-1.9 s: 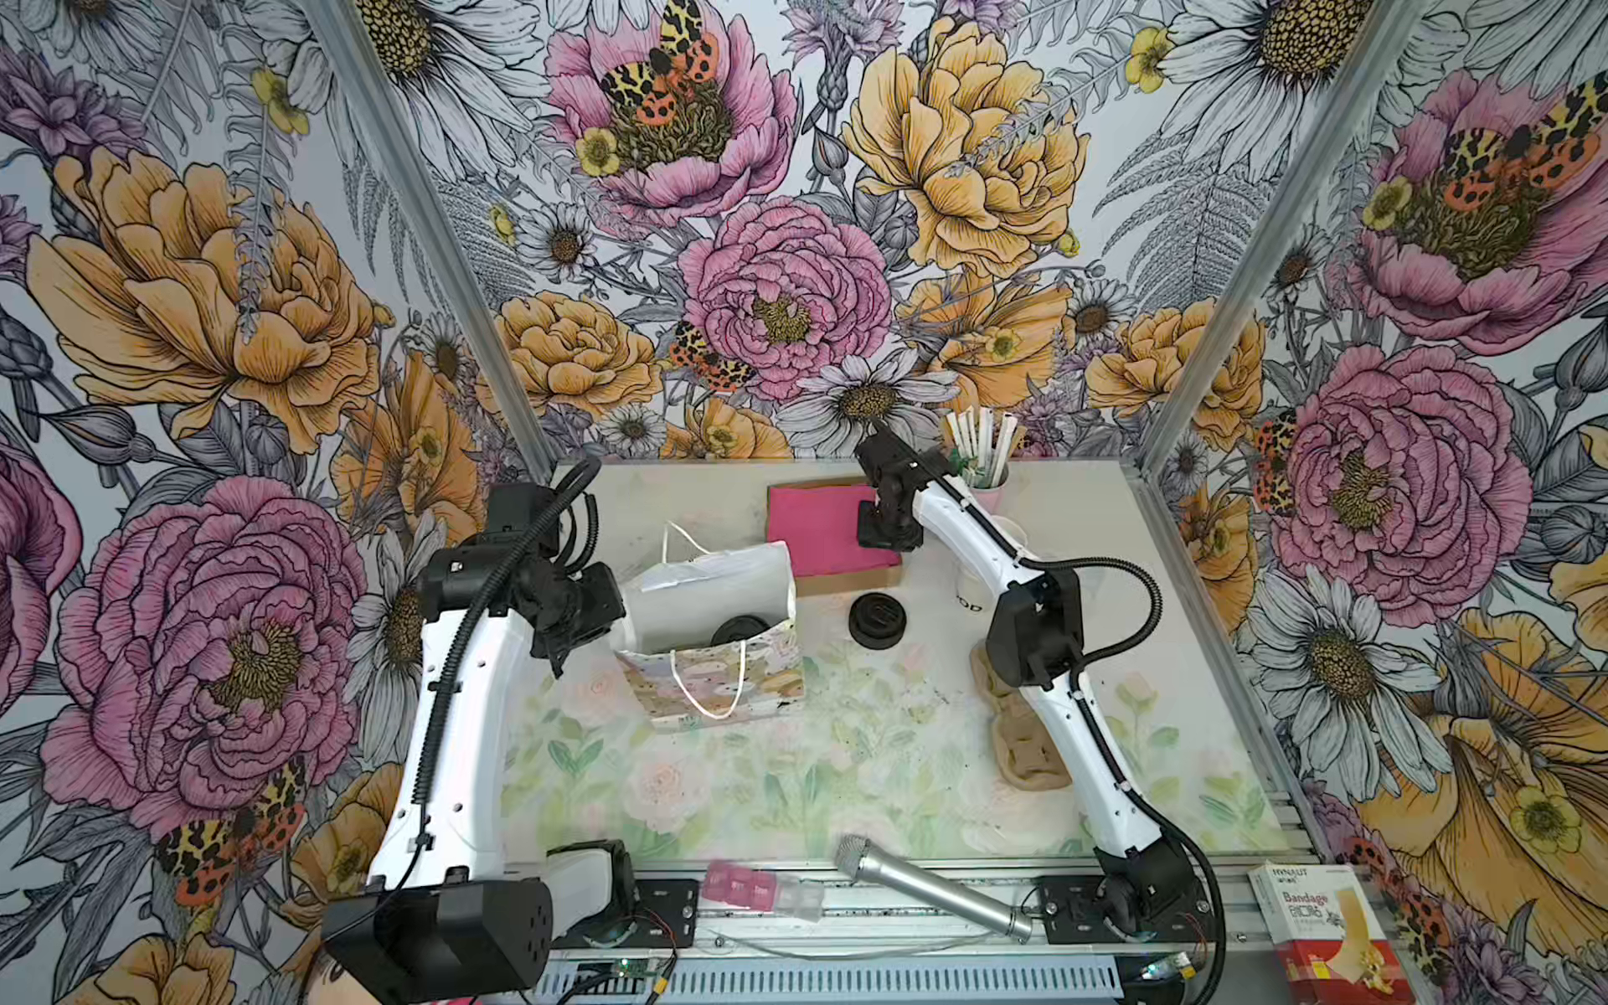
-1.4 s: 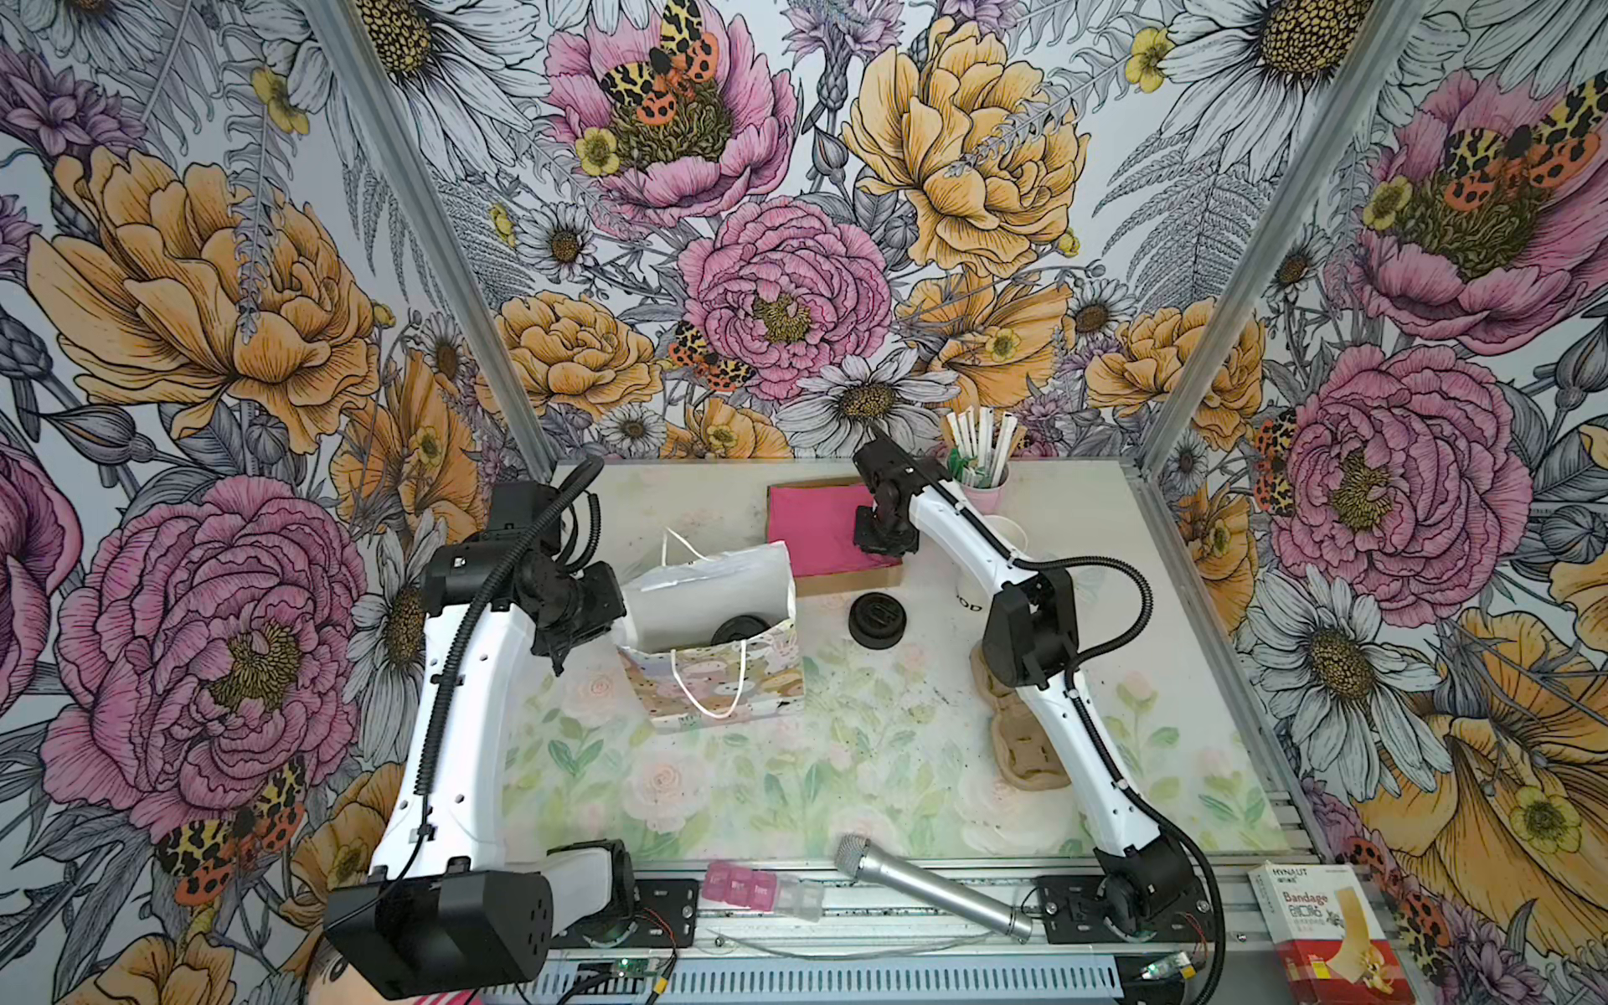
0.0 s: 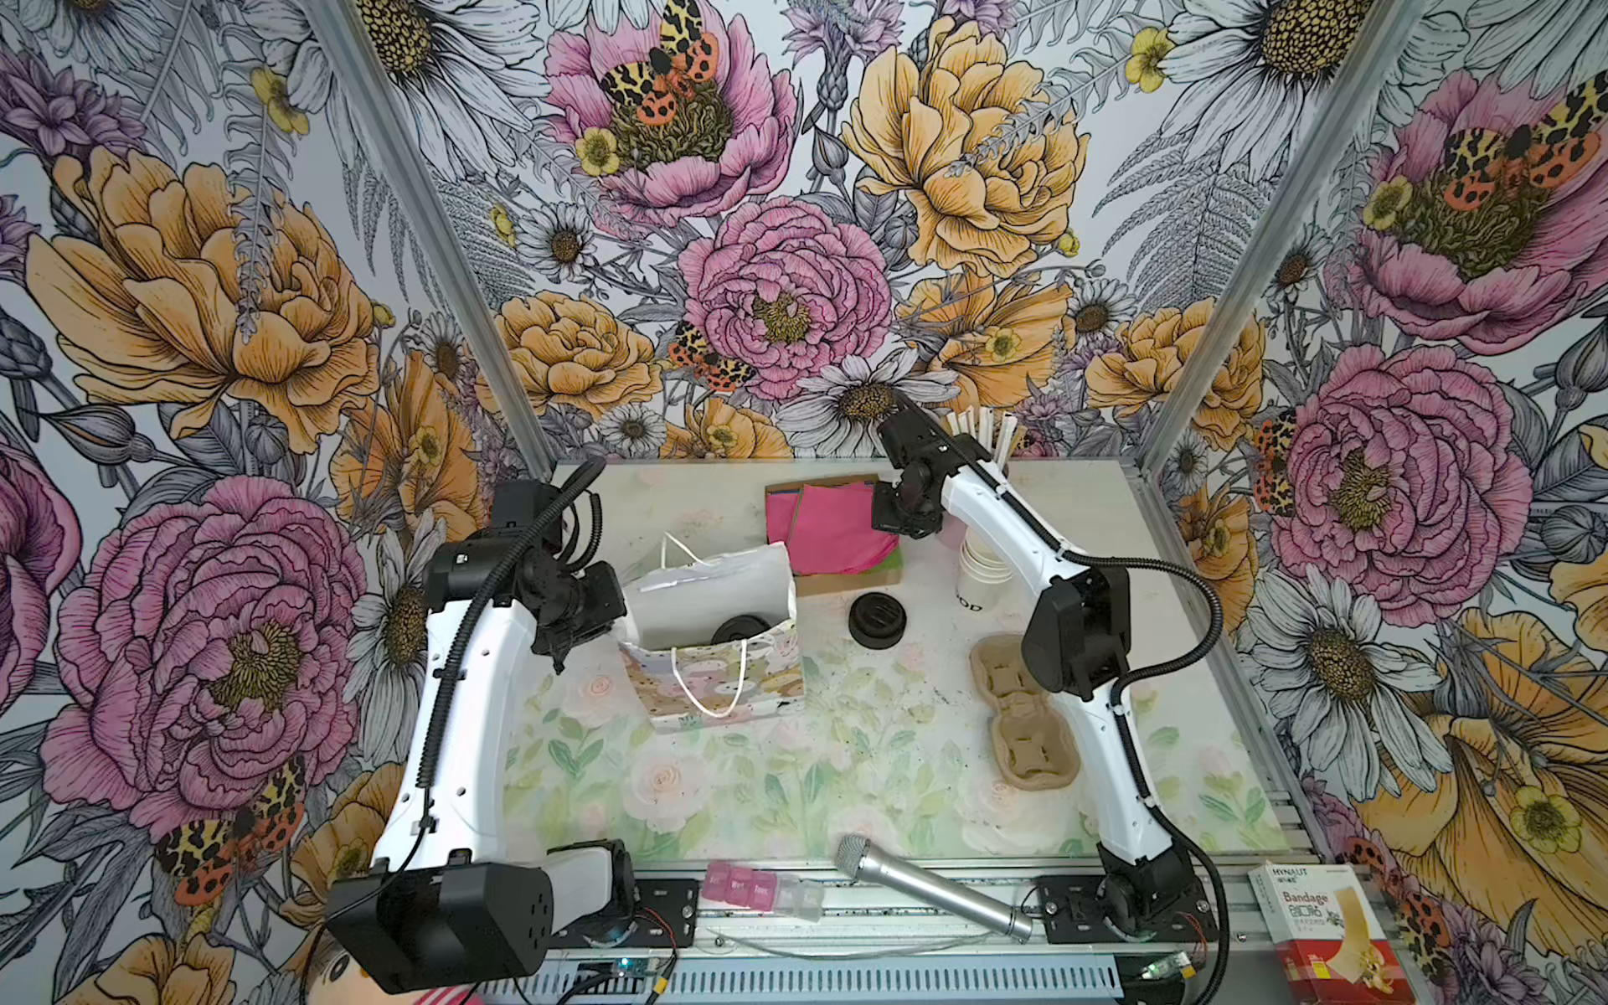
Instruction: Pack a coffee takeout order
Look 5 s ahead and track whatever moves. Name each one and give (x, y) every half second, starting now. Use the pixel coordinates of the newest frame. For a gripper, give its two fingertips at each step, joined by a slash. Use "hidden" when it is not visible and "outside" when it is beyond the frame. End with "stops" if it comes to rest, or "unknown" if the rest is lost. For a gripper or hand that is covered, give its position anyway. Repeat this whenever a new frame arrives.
right gripper: (874, 523)/(882, 528) (879, 528)/(887, 533) (889, 535)/(897, 540) (887, 537)/(895, 542) (887, 539)/(895, 544) (886, 542)/(894, 547) (883, 530)/(890, 535) (878, 507)/(887, 512) (874, 539)/(885, 546) (875, 547)/(890, 559) (868, 548)/(889, 564)

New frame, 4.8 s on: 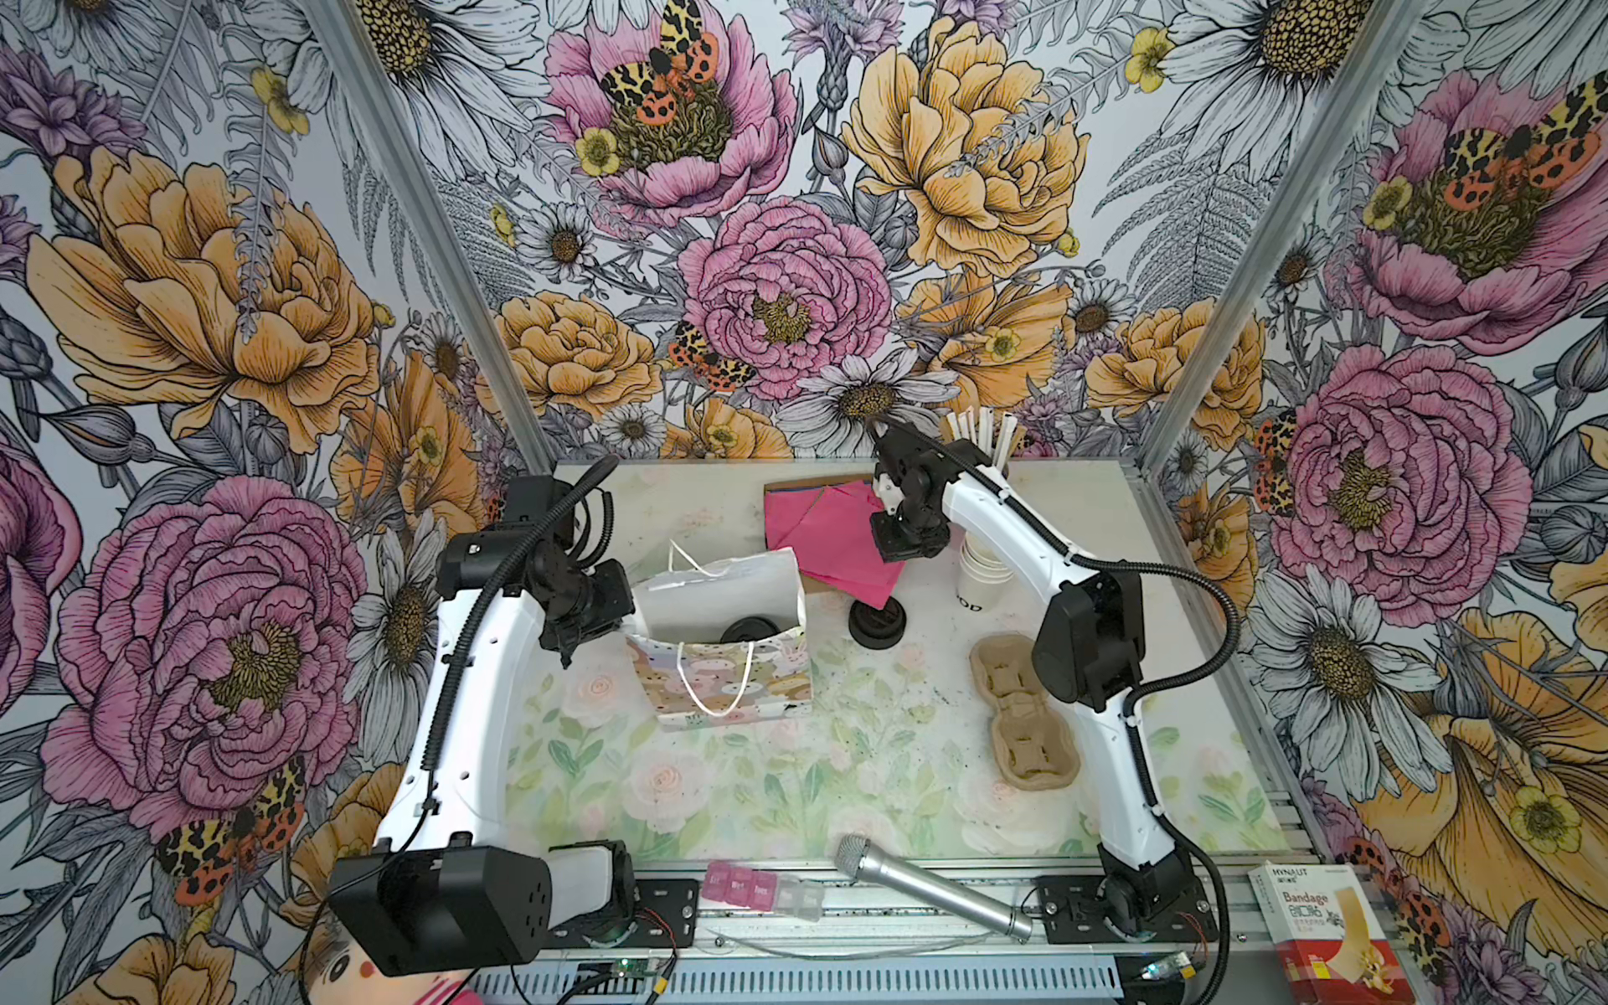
right gripper: (874, 543)/(895, 558) (859, 557)/(881, 575) (846, 570)/(869, 591) (844, 580)/(869, 606) (846, 577)/(871, 601) (867, 564)/(888, 582) (889, 541)/(905, 556) (899, 524)/(915, 541) stops

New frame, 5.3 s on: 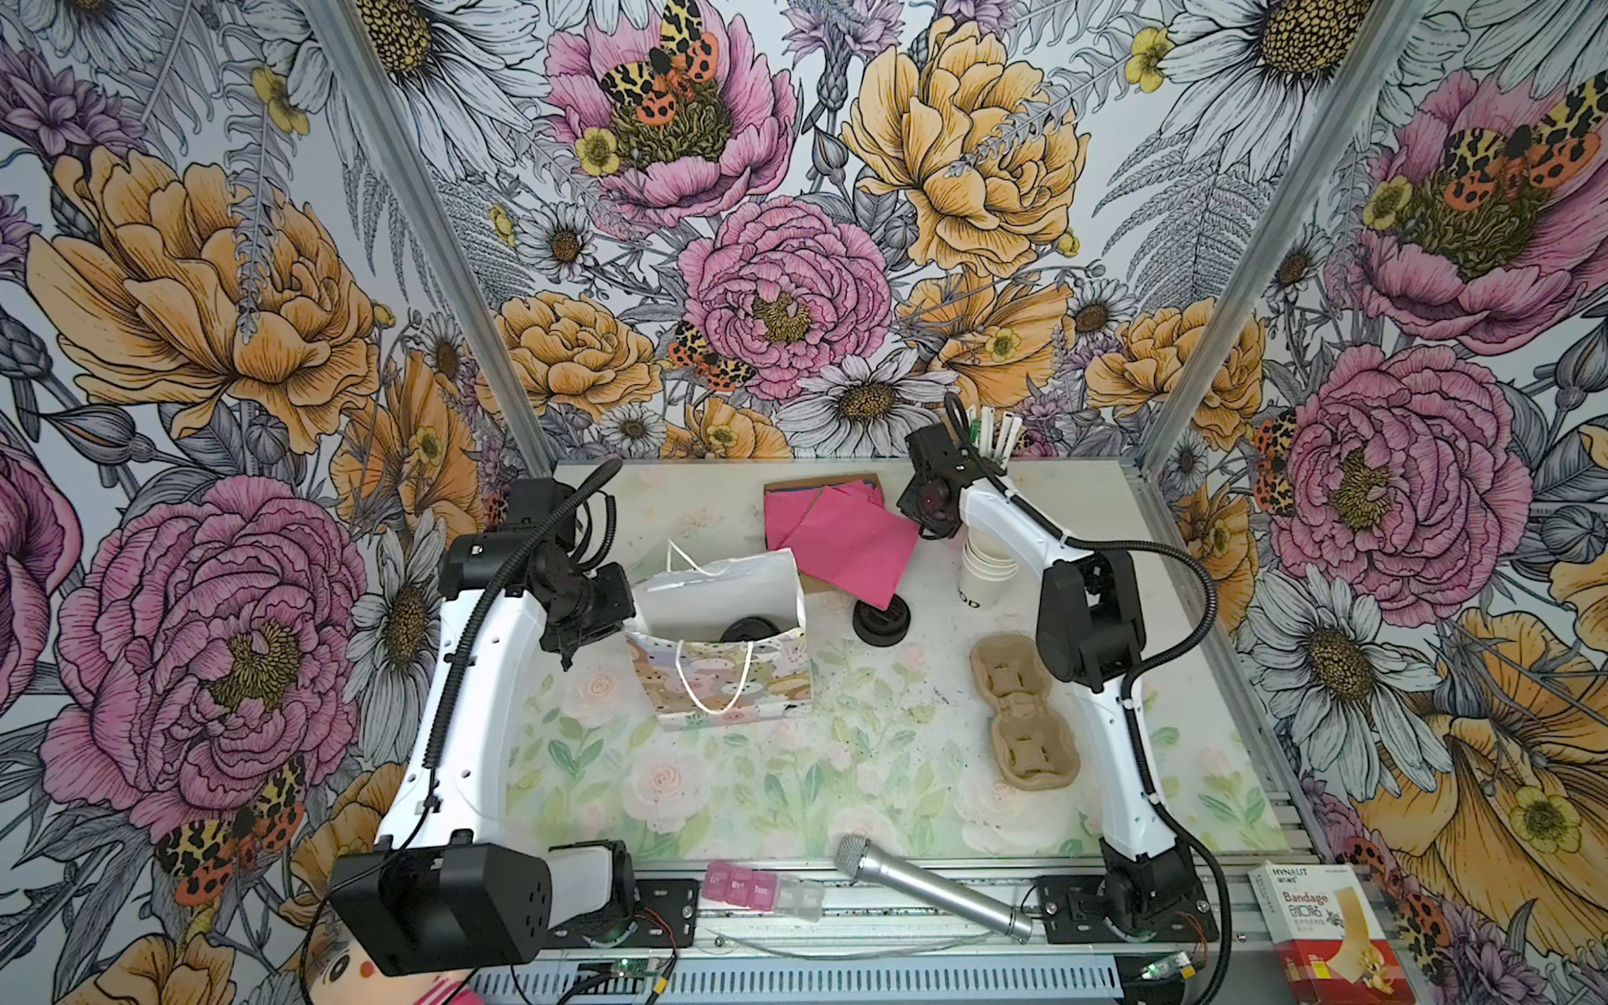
pink napkin: (854, 543) (854, 543) (853, 543) (851, 542) (851, 538) (854, 516) (844, 475) (819, 487) (799, 559) (794, 573) (793, 575)
green napkin: hidden hidden hidden hidden hidden (861, 519) (857, 483) (850, 497) (854, 539) (856, 523) (858, 504)
right gripper: (902, 513)/(920, 533) (900, 513)/(917, 533) (897, 513)/(911, 531) (892, 511)/(905, 526) (888, 499)/(897, 509) (876, 454)/(881, 461) (846, 406)/(851, 414) (823, 426)/(830, 435) (819, 523)/(831, 538) (814, 474)/(822, 489) (813, 532)/(820, 556)

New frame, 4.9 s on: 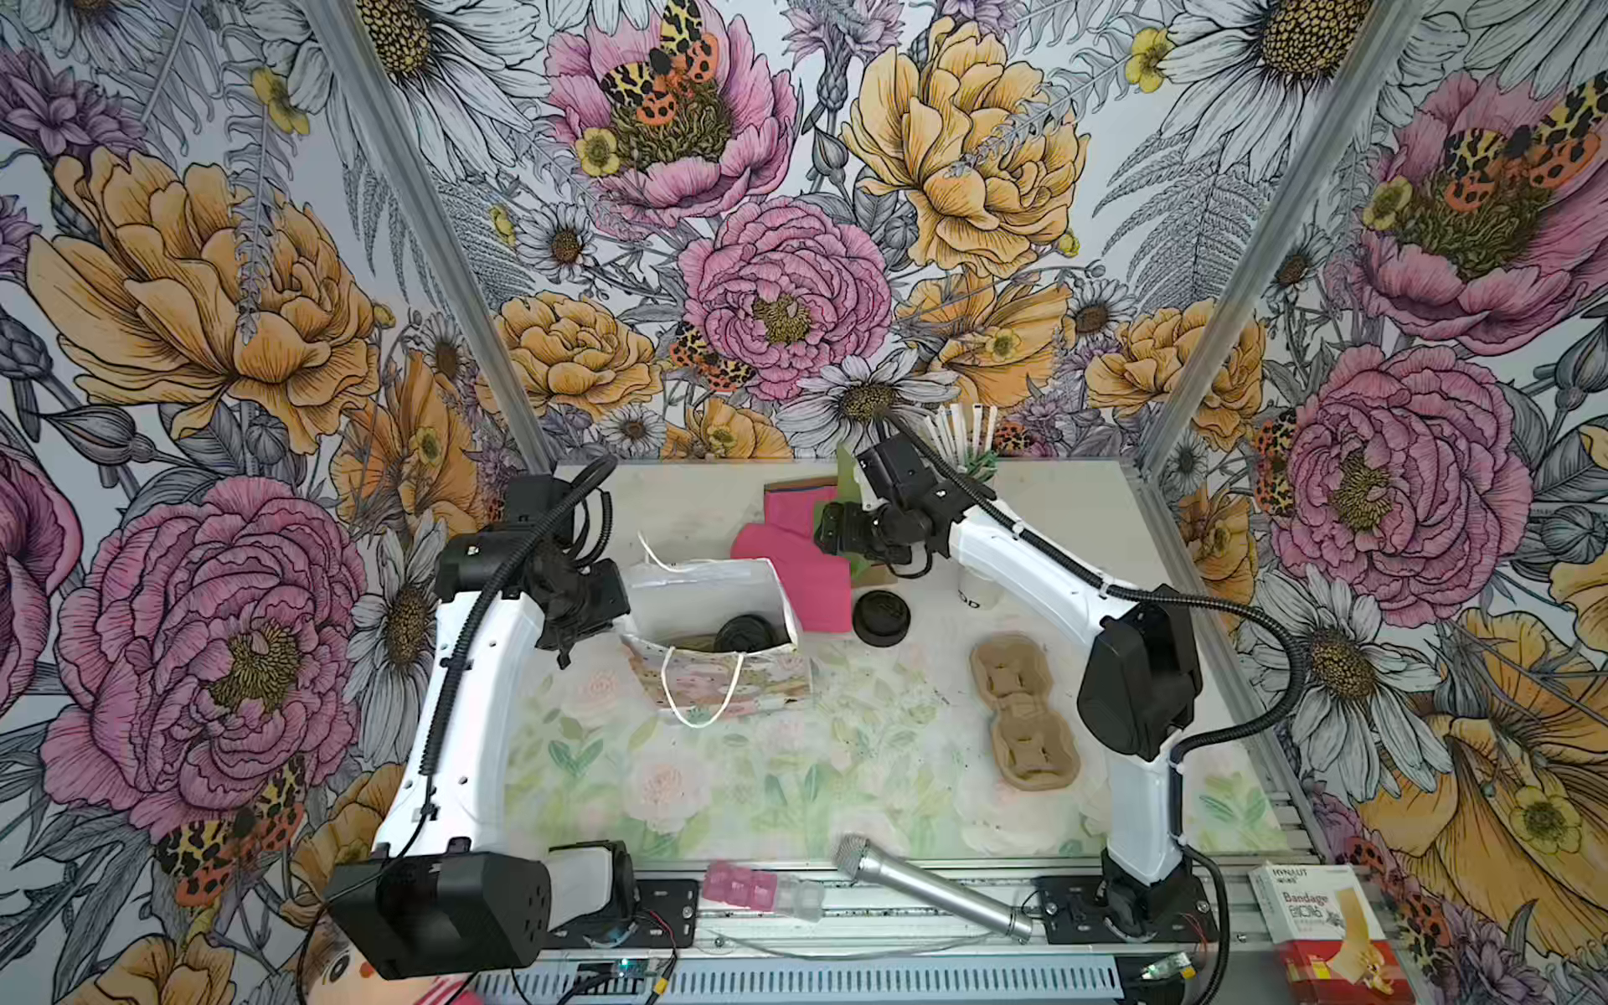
patterned paper gift bag: (713, 641) (681, 613) stops
pink napkin: (794, 575) (789, 575) (778, 569) (768, 527) (757, 477) (719, 510) (673, 577) (672, 586) stops
coffee cup with black lid: (746, 643) (706, 618) (706, 618) (706, 618) (706, 618) hidden hidden hidden hidden hidden hidden
right gripper: (817, 523)/(824, 545) (799, 570)/(801, 598) (797, 579)/(801, 594) (790, 530)/(795, 540) (782, 466)/(787, 474) (735, 495)/(740, 502) (678, 563)/(683, 571) (673, 584)/(678, 592) (655, 591)/(660, 601) (627, 575)/(636, 590) (631, 560)/(640, 574)

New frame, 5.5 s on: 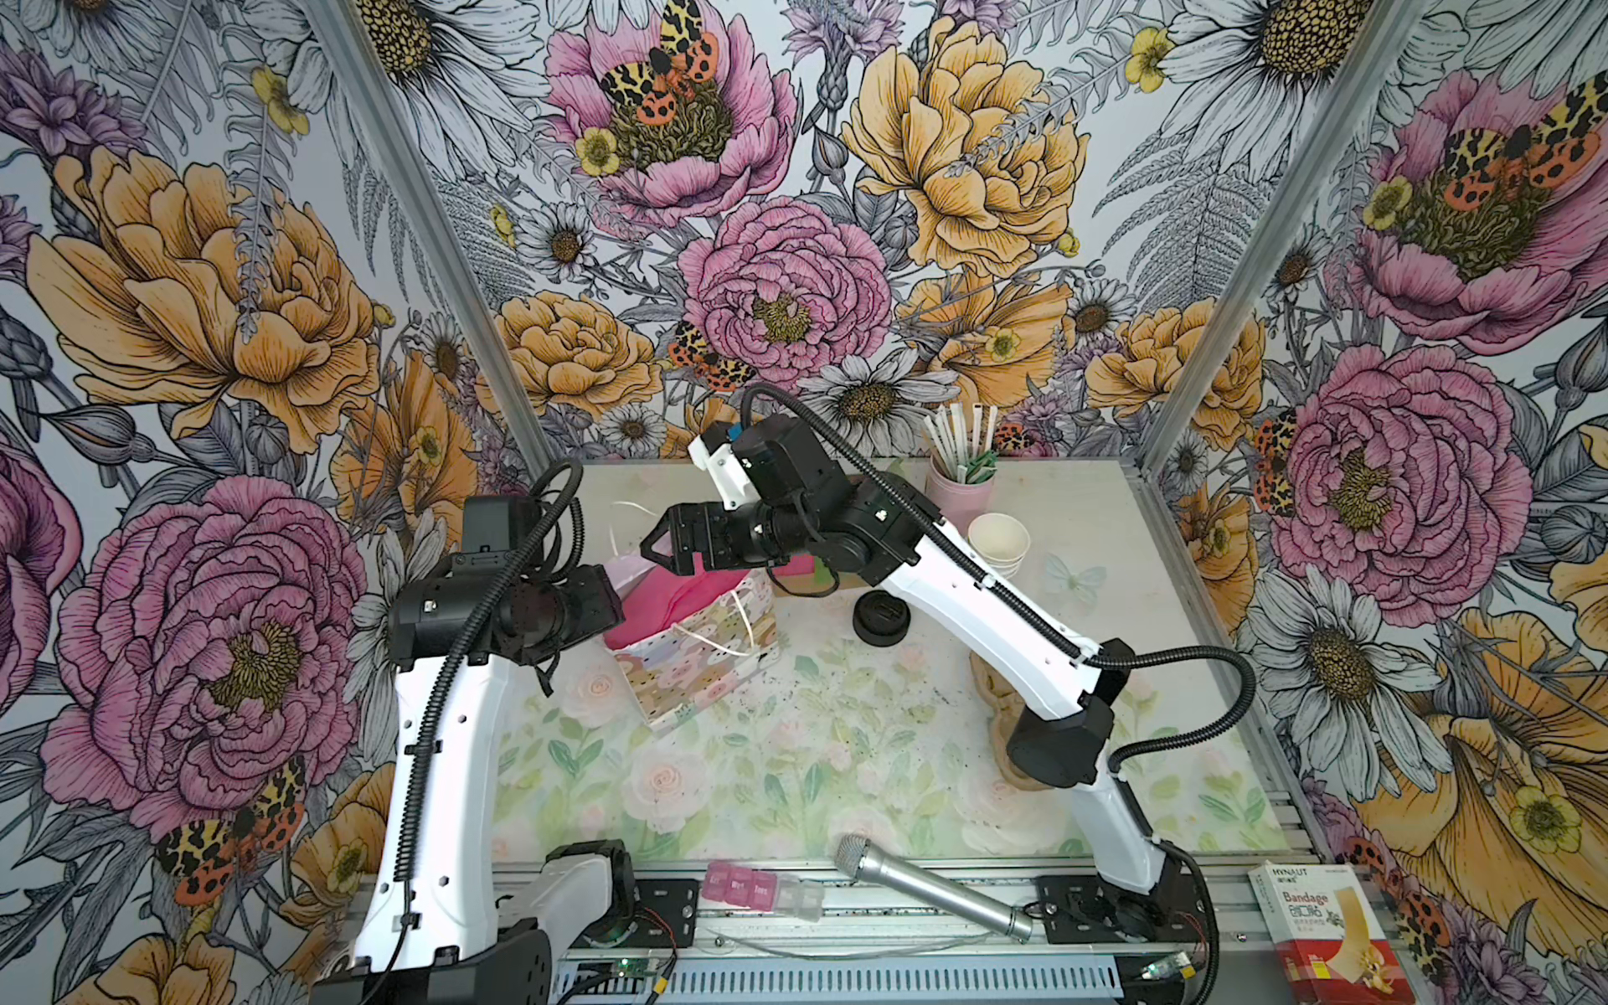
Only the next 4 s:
patterned paper gift bag: (686, 621) (686, 621) (686, 621) (682, 616) (681, 616) (693, 609) (705, 602) (719, 594) (740, 584)
pink napkin: (673, 598) (668, 598) (668, 595) (675, 587) (676, 585) (688, 576) (700, 566) (713, 557) (734, 542)
left gripper: (621, 613)/(621, 623) (616, 595)/(613, 610) (616, 590)/(613, 608) (572, 578)/(573, 602) (543, 596)/(559, 616) (537, 637)/(592, 627) (538, 657)/(618, 627) (551, 627)/(635, 611) (576, 582)/(660, 579)
right gripper: (641, 545)/(648, 558) (640, 570)/(648, 583) (626, 555)/(633, 570) (724, 461)/(732, 474) (949, 495)/(950, 523) (1061, 589)/(1052, 626) (1062, 612)/(1053, 648) (1045, 595)/(1039, 634) (1039, 583)/(1034, 623)

